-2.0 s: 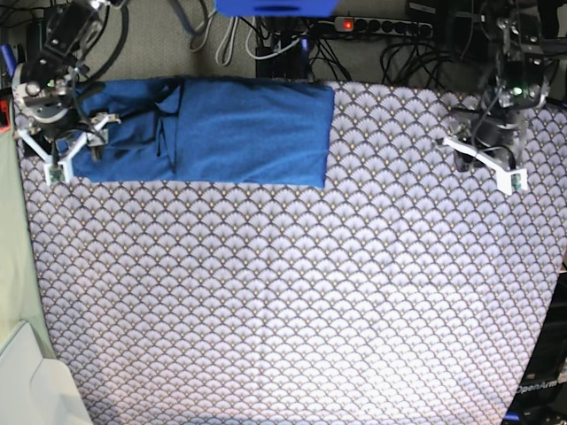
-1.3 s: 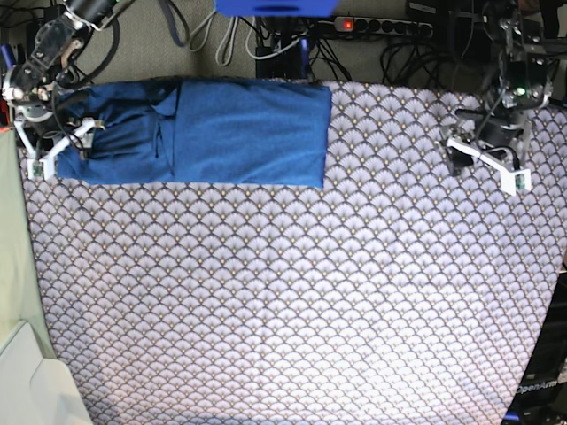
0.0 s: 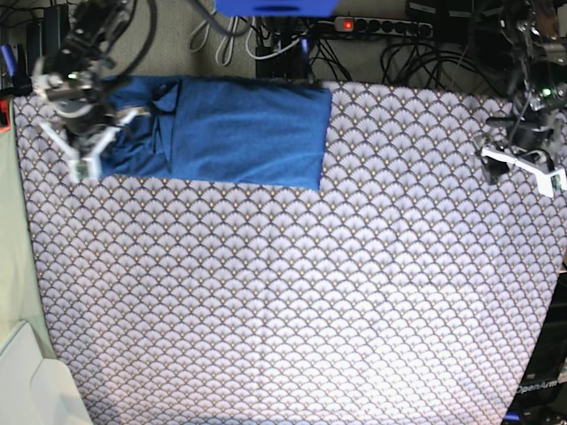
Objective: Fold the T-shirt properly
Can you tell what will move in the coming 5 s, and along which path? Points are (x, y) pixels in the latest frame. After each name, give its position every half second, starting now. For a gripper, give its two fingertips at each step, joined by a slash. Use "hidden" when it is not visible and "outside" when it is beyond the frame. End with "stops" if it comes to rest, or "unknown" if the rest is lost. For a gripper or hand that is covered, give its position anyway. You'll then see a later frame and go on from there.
blue T-shirt: (215, 132) (237, 134) (255, 138) (259, 137) (263, 137) (267, 136) (267, 136) (269, 136) (269, 136) (274, 136) (276, 136)
robot's left gripper: (517, 170)/(486, 181) (551, 165)/(521, 178) outside/(551, 170) outside/(554, 162) outside/(552, 161) outside/(552, 161) outside/(552, 162) outside/(552, 161) outside/(552, 163) outside/(551, 165) outside/(544, 161)
robot's right gripper: (110, 151)/(106, 151) (217, 157)/(214, 159) (268, 189)/(264, 190) (291, 168)/(288, 168) (305, 161)/(300, 162) (334, 164)/(319, 166) (357, 168)/(331, 180) (240, 213)/(238, 213) (277, 143)/(276, 144) (313, 116)/(312, 117) (267, 160)/(266, 160)

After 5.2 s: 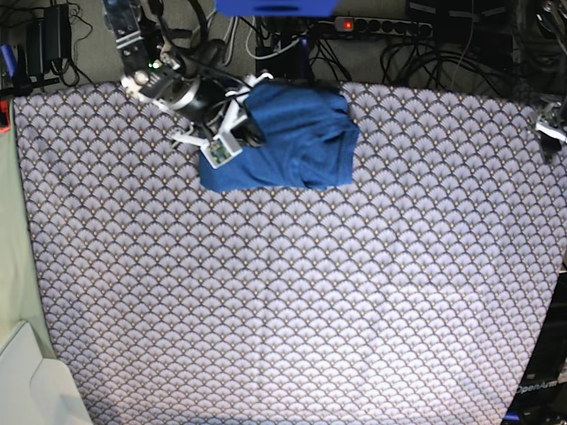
blue T-shirt: (276, 136) (258, 134) (254, 134) (254, 134) (254, 134) (253, 134) (253, 134) (252, 134) (253, 134) (248, 144) (239, 160)
robot's left gripper: outside/(544, 161) outside/(545, 165) (541, 166)/(507, 164) (425, 181)/(383, 162) (337, 165)/(298, 147) (319, 155)/(284, 143) (323, 160)/(292, 150) (312, 158)/(280, 149) (304, 162)/(281, 156) (305, 168)/(300, 168) (271, 199)/(265, 196)
robot's right gripper: (263, 141)/(262, 142) (223, 147)/(222, 147) (229, 160)/(228, 162) (178, 167)/(154, 180) (174, 166)/(149, 179) (174, 166)/(149, 179) (174, 166)/(149, 179) (174, 165)/(150, 178) (174, 165)/(150, 178) (174, 165)/(150, 179) (147, 172)/(122, 183)

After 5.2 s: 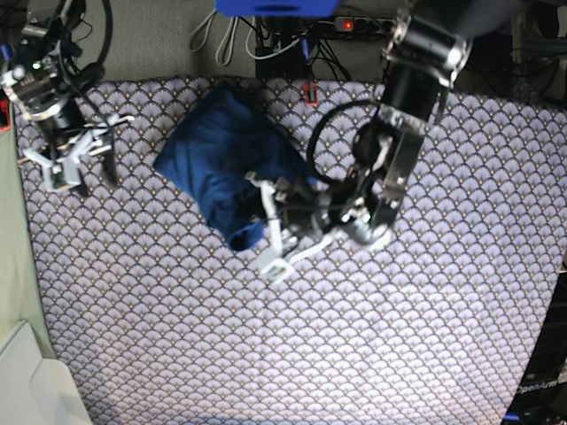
blue T-shirt: (235, 166) (215, 166) (202, 166) (203, 169) stops
robot's left gripper: (253, 213)/(247, 209) (215, 215)/(212, 208) (185, 212)/(184, 205) (186, 209)/(185, 201) (220, 281)/(199, 224) (417, 319)/(370, 281) outside/(533, 181) outside/(532, 158) outside/(531, 159) outside/(532, 157) outside/(520, 152)
robot's right gripper: (118, 182)/(93, 191) (63, 179)/(38, 183) (51, 171)/(26, 174) (51, 174)/(27, 177) (52, 176)/(27, 179) (146, 202)/(124, 212) (213, 212)/(212, 212) (236, 217)/(235, 217) (249, 219)/(248, 220) (258, 234)/(257, 234) (249, 215)/(248, 216)

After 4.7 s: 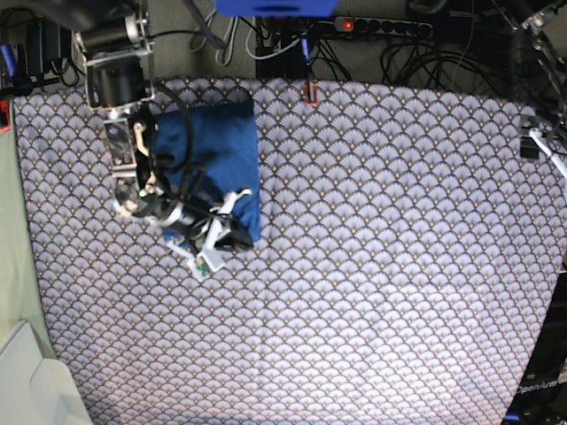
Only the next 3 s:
robot's left gripper: outside/(531, 157) outside/(522, 151) (565, 143)/(517, 128) (538, 110)/(488, 94) (497, 63)/(449, 53) (418, 5)/outside (399, 20)/(399, 20)
robot's right gripper: (252, 243)/(250, 244) (231, 184)/(230, 185) (230, 154)/(229, 154) (198, 137)/(197, 138) (111, 72)/(110, 72) (109, 27)/(108, 27) (139, 7)/(138, 6)

